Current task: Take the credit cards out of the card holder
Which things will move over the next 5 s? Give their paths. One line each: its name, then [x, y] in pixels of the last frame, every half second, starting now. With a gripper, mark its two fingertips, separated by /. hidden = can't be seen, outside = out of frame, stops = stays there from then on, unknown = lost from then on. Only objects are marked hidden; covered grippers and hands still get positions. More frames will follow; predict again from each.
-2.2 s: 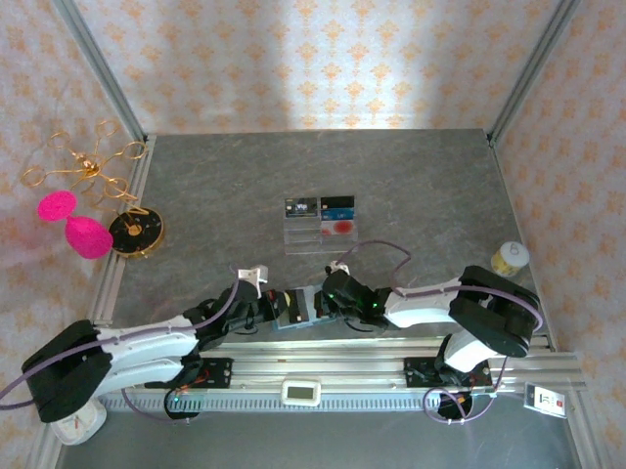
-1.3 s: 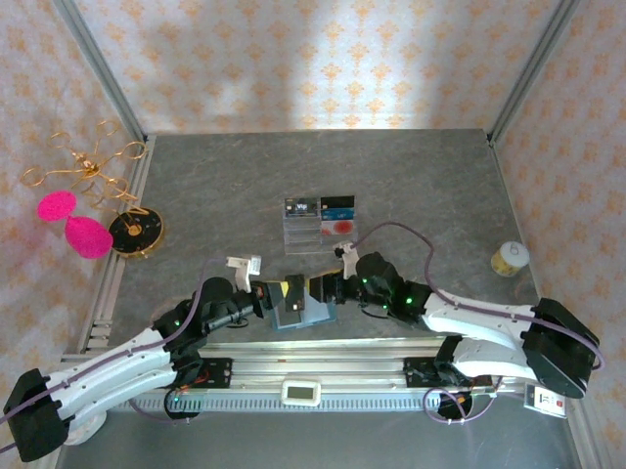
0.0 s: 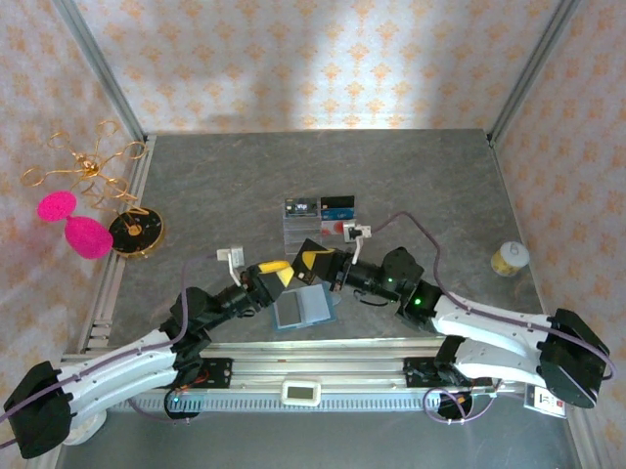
black credit card: [308, 262] [304, 262] [303, 259] [306, 252] [315, 235] [326, 214] [337, 193] [339, 196] [342, 199] stops
robot's left gripper: [289, 263]/[292, 269] [290, 264]/[292, 269] [290, 265]/[291, 267] [295, 259]/[295, 259] [293, 232]/[293, 232] [311, 202]/[311, 202] [328, 190]/[328, 190] [332, 195]/[332, 195] stops
robot's right gripper: [305, 254]/[305, 254] [300, 255]/[300, 255] [299, 251]/[299, 251] [297, 252]/[305, 249] [343, 235]/[360, 234] [368, 235]/[385, 237] [381, 232]/[398, 237] stops

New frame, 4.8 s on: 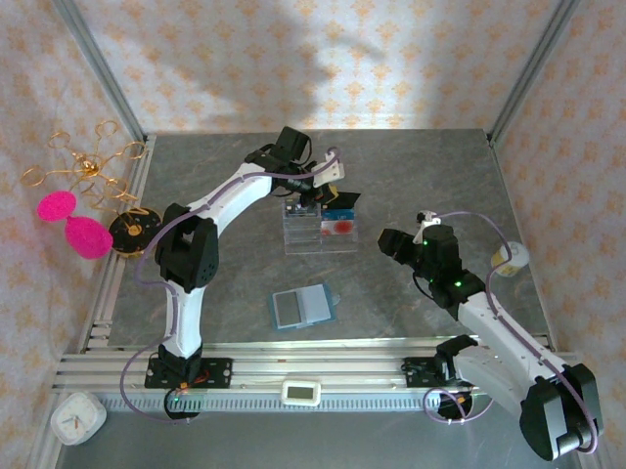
black credit card: [288, 309] [288, 309] [288, 309] hidden hidden hidden [296, 302] [292, 302] [294, 302] [301, 303] [313, 300]
robot's left gripper: [336, 195]/[336, 195] [332, 190]/[334, 197] [326, 161]/[334, 173] [294, 229]/[303, 235] [263, 242]/[271, 243] [259, 246]/[269, 246] [271, 271]/[271, 271] [282, 289]/[282, 289] [282, 292]/[282, 292] [304, 289]/[304, 289] [299, 276]/[305, 276]
robot's right gripper: [384, 233]/[400, 238] [383, 233]/[399, 239] [358, 247]/[373, 249] [305, 298]/[320, 289] [280, 312]/[293, 300] [284, 306]/[288, 303] [298, 300]/[298, 300] [295, 298]/[295, 298] [297, 296]/[297, 296] [309, 285]/[316, 283] [323, 286]/[331, 284]

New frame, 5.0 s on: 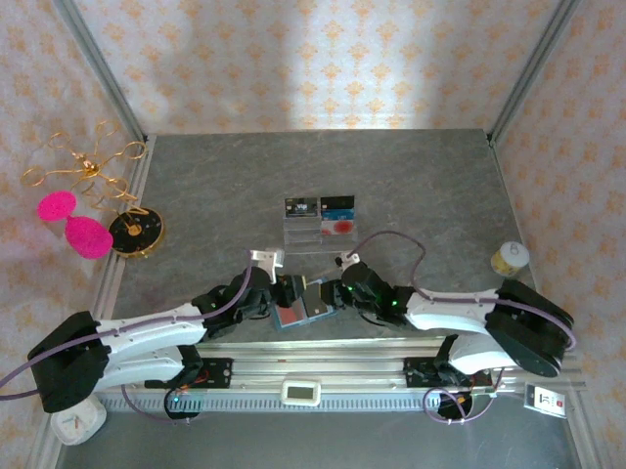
robot's left gripper: [297, 278]/[304, 278] [296, 289]/[296, 289] [296, 272]/[301, 272] [301, 286]/[306, 286] [303, 288]/[307, 287] [300, 288]/[306, 287] [303, 289]/[303, 289] [298, 287]/[298, 287] [297, 289]/[297, 289] [300, 289]/[304, 289] [302, 290]/[302, 290]
robot's right gripper: [323, 287]/[330, 285] [326, 298]/[328, 297] [326, 298]/[328, 298] [327, 297]/[328, 297] [327, 297]/[328, 297] [325, 298]/[326, 298] [323, 298]/[323, 298] [323, 297]/[323, 297] [324, 296]/[326, 296] [322, 297]/[323, 296] [321, 295]/[328, 293]

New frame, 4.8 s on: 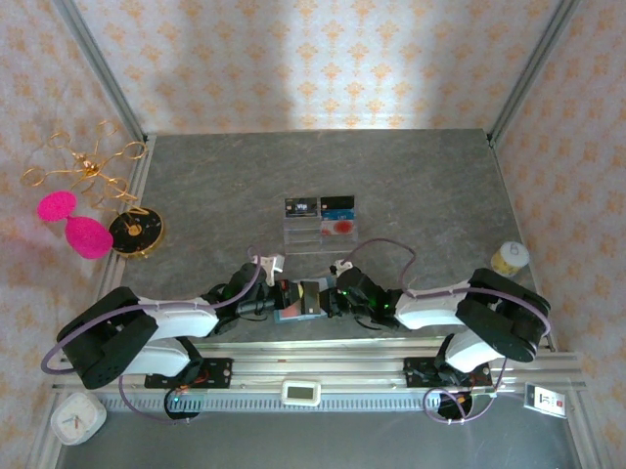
black credit card: [309, 298] [310, 298] [308, 297] [304, 297] [299, 297] [301, 271] [314, 226] [330, 195] [337, 194] stops
robot's left gripper: [302, 290]/[302, 290] [303, 290]/[303, 290] [299, 291]/[303, 291] [301, 292]/[301, 292] [293, 291]/[293, 291] [298, 262]/[298, 262] [320, 204]/[320, 204] [344, 180]/[344, 180] [345, 188]/[345, 188] [342, 197]/[342, 197] [343, 194]/[343, 194]
robot's right gripper: [321, 296]/[324, 296] [317, 295]/[324, 293] [315, 294]/[318, 294] [316, 294]/[317, 294] [315, 293]/[318, 293] [313, 282]/[321, 280] [345, 276]/[354, 275] [352, 278]/[362, 278] [355, 273]/[364, 274] stops

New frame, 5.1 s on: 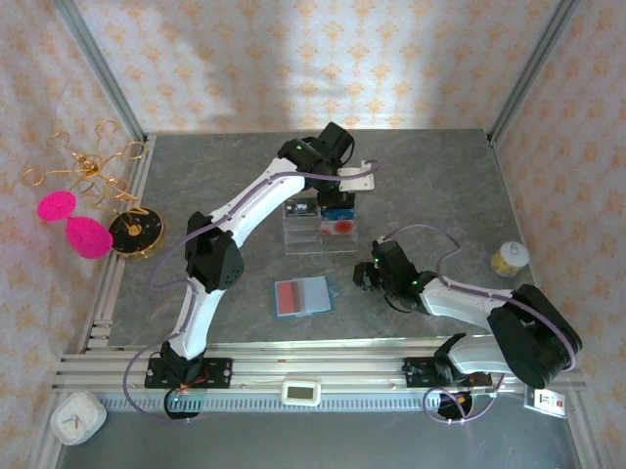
robot's left gripper: [342, 195]/[342, 195] [341, 198]/[341, 198] [340, 201]/[340, 201] [343, 190]/[344, 197] [343, 168]/[347, 175] [298, 222]/[306, 226] [264, 239]/[272, 240] [258, 245]/[266, 245] [264, 264]/[268, 264] [280, 283]/[280, 283] [288, 293]/[288, 293]
robot's right gripper: [357, 272]/[367, 273] [357, 272]/[366, 273] [357, 272]/[366, 274] [356, 272]/[365, 273] [350, 270]/[361, 271] [310, 294]/[321, 290] [287, 298]/[298, 291] [285, 294]/[291, 291] [298, 296]/[298, 296] [300, 295]/[300, 295] [298, 292]/[305, 291]

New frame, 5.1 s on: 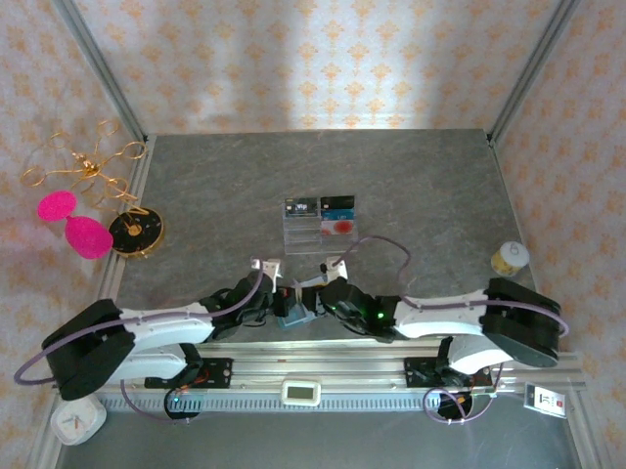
red and white credit card: [299, 298] [315, 297] [313, 297] [312, 298] [313, 298] [311, 298] stops
robot's left gripper: [297, 292]/[297, 292] [307, 282]/[307, 282] [292, 295]/[292, 295] [290, 279]/[291, 279] [301, 292]/[305, 293] [300, 294]/[304, 294] [303, 296]/[304, 296] [297, 296]/[297, 296] stops
robot's right gripper: [305, 289]/[314, 287] [324, 286]/[332, 285] [323, 288]/[325, 287] [323, 298]/[324, 298] [324, 297]/[325, 296] [324, 297]/[324, 297] [323, 296]/[323, 296] [323, 296]/[323, 296] [322, 296]/[322, 296] [320, 296]/[320, 296] [316, 295]/[318, 294]

